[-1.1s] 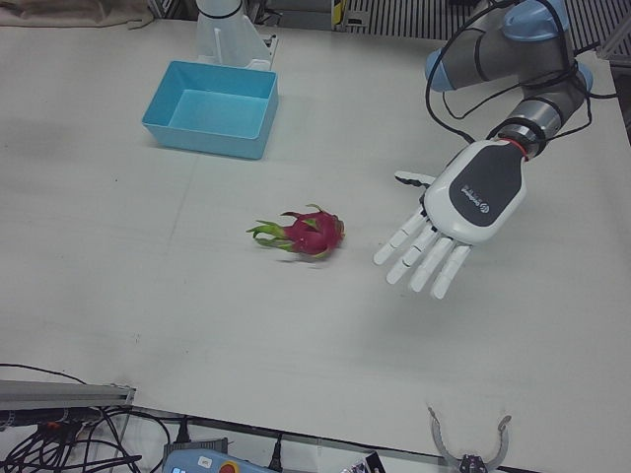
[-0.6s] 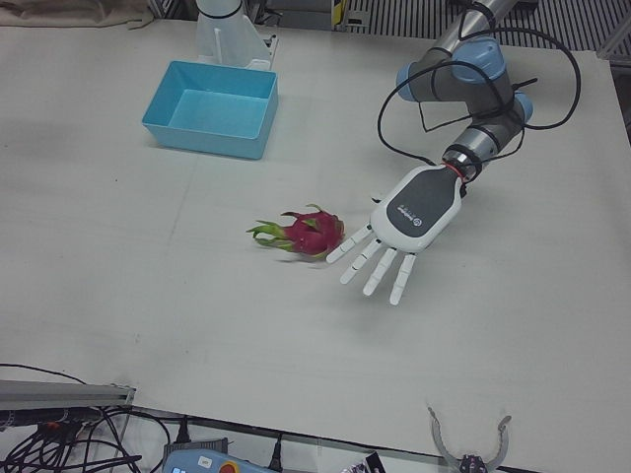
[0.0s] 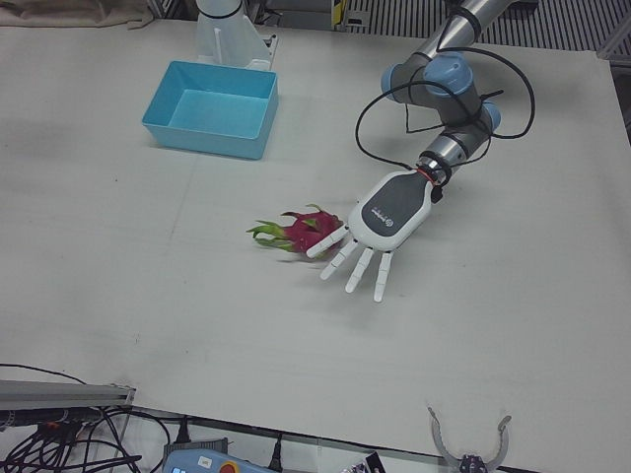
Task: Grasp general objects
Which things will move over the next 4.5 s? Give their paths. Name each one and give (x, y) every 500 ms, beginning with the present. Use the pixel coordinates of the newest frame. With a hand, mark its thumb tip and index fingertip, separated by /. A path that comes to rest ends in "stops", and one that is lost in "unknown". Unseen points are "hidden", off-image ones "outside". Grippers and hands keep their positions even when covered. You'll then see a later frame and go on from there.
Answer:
pink dragon fruit: (305, 233) (304, 232) (303, 231) (303, 228) (278, 203) (243, 168) (208, 133) (207, 103) (206, 72) (209, 76)
white five-fingered robot hand: (359, 204)/(310, 254) (342, 207)/(292, 256) (329, 208)/(284, 256) (327, 206)/(297, 252) (303, 183)/(275, 228) (268, 150)/(239, 194) (234, 118)/(202, 161) (235, 91)/(199, 131) (235, 65)/(196, 101) (236, 43)/(188, 93)

